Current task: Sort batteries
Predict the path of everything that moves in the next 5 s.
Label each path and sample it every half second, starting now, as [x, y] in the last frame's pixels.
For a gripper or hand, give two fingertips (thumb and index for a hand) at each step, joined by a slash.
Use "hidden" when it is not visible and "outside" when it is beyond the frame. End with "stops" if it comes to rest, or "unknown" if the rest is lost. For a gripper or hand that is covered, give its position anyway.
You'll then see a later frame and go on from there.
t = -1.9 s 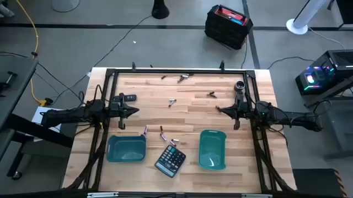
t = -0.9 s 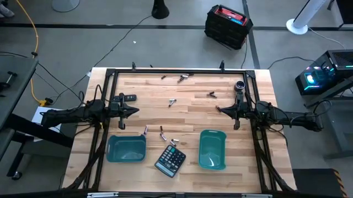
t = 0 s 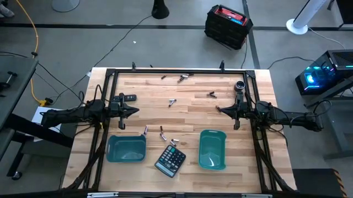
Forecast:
robot's left gripper: [139, 110]/[139, 110] [139, 110]/[139, 110] [139, 110]/[139, 110] [139, 110]/[139, 110] [139, 110]/[139, 110] [139, 110]/[139, 110] [139, 109]/[139, 109] [133, 90]/[133, 90] [149, 93]/[149, 93] [150, 86]/[150, 86] [154, 83]/[154, 84]
robot's right gripper: [220, 110]/[220, 110] [220, 110]/[220, 110] [220, 110]/[220, 110] [220, 110]/[220, 110] [221, 105]/[221, 105] [221, 93]/[220, 93] [205, 112]/[205, 112] [215, 109]/[219, 106] [216, 109]/[220, 105] [220, 109]/[220, 108] [212, 126]/[212, 125]

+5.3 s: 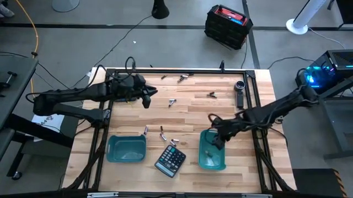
black battery: [213, 96] [213, 96] hidden hidden hidden [214, 152] [215, 151] [216, 149] [216, 150] [216, 148] hidden
robot's right gripper: [211, 143]/[213, 141] [210, 107]/[215, 104] [213, 99]/[217, 95] [215, 103]/[215, 102] [218, 114]/[218, 114] [216, 148]/[217, 146] [207, 109]/[211, 102] [208, 95]/[211, 89] [211, 97]/[211, 91] [210, 94]/[210, 93] [212, 130]/[212, 129]

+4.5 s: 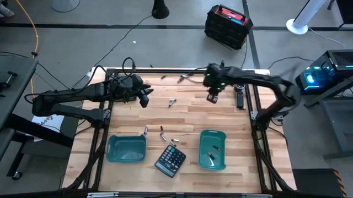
black battery: [211, 156] [212, 159] [212, 162] [210, 150] [208, 137] [206, 125] stops
black battery: [216, 148] hidden hidden hidden hidden [202, 120] stops
black battery: [164, 77] [164, 77] [164, 77] [164, 77] [164, 77] [164, 77] hidden hidden hidden [204, 120] [202, 128]
green plastic bin: [212, 150] [212, 150] [212, 150] [210, 142] [207, 134] [205, 126] stops
robot's left gripper: [151, 86]/[153, 89] [151, 86]/[153, 89] [151, 86]/[153, 89] [151, 86]/[153, 89] [150, 83]/[153, 86] [155, 73]/[158, 75] [162, 75]/[165, 77] [161, 79]/[163, 81] [173, 84]/[173, 84] [204, 118]/[204, 118] [194, 93]/[196, 99]
robot's right gripper: [210, 94]/[210, 93] [212, 130]/[212, 129] [212, 147]/[213, 141] [203, 125]/[204, 124] [200, 112]/[200, 111] [192, 79]/[192, 78] [194, 72]/[195, 71] [192, 76]/[193, 75] [198, 73]/[199, 72] [217, 60]/[217, 60] [215, 61]/[215, 60]

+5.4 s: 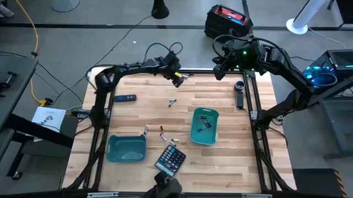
silver battery: [175, 140] [175, 140] [175, 140] [175, 140] [175, 139] [176, 135] [176, 131] [176, 127] [176, 124] [176, 121] [177, 117]
hand on the left: outside outside outside [160, 191]/[156, 185] [158, 186]/[155, 179] [157, 188]/[154, 183] [157, 187]/[154, 182] [158, 186]/[155, 180] stops
robot's left gripper: [176, 76]/[180, 80] [178, 77]/[182, 82] [181, 80]/[184, 82] [178, 78]/[180, 82] [180, 81]/[180, 84] [175, 85]/[175, 85] [177, 79]/[178, 80] [175, 79]/[175, 83] [178, 81]/[178, 85] [178, 82]/[178, 85] [179, 84]/[179, 87]

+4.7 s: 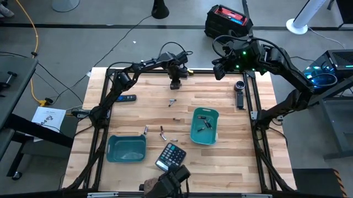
black battery: [201, 129] [201, 129] [201, 129] [201, 129] [201, 129] [201, 129] [201, 129] [201, 129] [201, 129] [201, 129] [208, 137]
black battery: hidden hidden hidden [178, 96] [178, 98] [178, 100] [178, 100] hidden hidden hidden [203, 116]
silver battery: [176, 119] [177, 115] [177, 112] [177, 109] [177, 109] [177, 109] [177, 109] [177, 109] [177, 109] hidden [177, 109]
hand on the left: [159, 185]/[157, 178] [158, 186]/[155, 178] [158, 187]/[156, 180] [153, 189]/[150, 183] outside outside outside outside outside outside outside
robot's left gripper: [178, 82]/[178, 86] [179, 84]/[179, 87] [178, 86]/[178, 87] [180, 80]/[180, 80] [173, 78]/[173, 78] [178, 91]/[178, 91] [177, 94]/[177, 97] [178, 96]/[178, 102] [185, 99]/[185, 100] [202, 122]/[202, 124] [186, 85]/[188, 92]

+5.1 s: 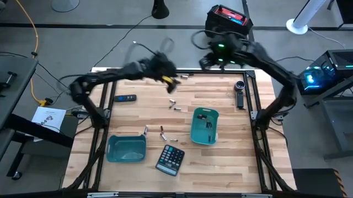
black battery: [191, 74] [191, 74] [191, 74] [191, 74] [199, 77] [207, 79] [213, 81] [215, 81] [217, 82] hidden hidden
silver battery: [184, 76] [184, 77] [184, 77] [184, 77] [182, 80] [181, 83] [180, 86] [179, 88] [178, 90] stops
robot's left gripper: [178, 77]/[180, 83] [150, 82]/[152, 85] [147, 87]/[150, 90] [148, 89]/[150, 91] [148, 88]/[150, 91] [148, 88]/[150, 90] [147, 86]/[150, 89] [147, 87]/[150, 89] [147, 87]/[150, 89] [147, 88]/[150, 90] [157, 103]/[160, 106]
robot's right gripper: [205, 57]/[205, 57] [189, 70]/[189, 70] [187, 75]/[187, 75] [189, 75]/[189, 75] [188, 78]/[188, 78] [204, 74]/[204, 74] [212, 76]/[212, 76] [218, 81]/[222, 81] [215, 82]/[221, 82] [217, 80]/[218, 80] [209, 102]/[210, 102]

